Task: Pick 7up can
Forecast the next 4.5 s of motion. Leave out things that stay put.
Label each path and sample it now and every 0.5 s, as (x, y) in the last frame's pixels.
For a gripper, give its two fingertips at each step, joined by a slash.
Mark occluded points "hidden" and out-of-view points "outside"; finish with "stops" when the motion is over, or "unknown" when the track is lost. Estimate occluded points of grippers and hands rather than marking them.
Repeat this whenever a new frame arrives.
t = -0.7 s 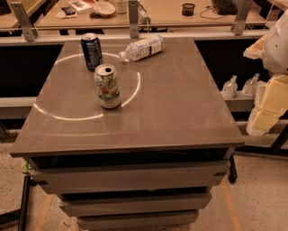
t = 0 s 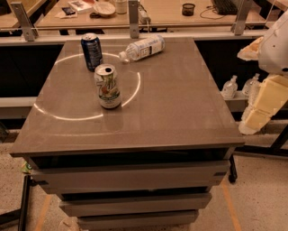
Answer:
robot gripper: (244, 130)/(239, 55) (224, 131)/(224, 59) (205, 132)/(209, 64) (186, 131)/(195, 67) (163, 127)/(173, 68) (139, 123)/(147, 68) (121, 116)/(127, 65) (108, 109)/(114, 65) (102, 102)/(111, 70) (98, 96)/(108, 73)

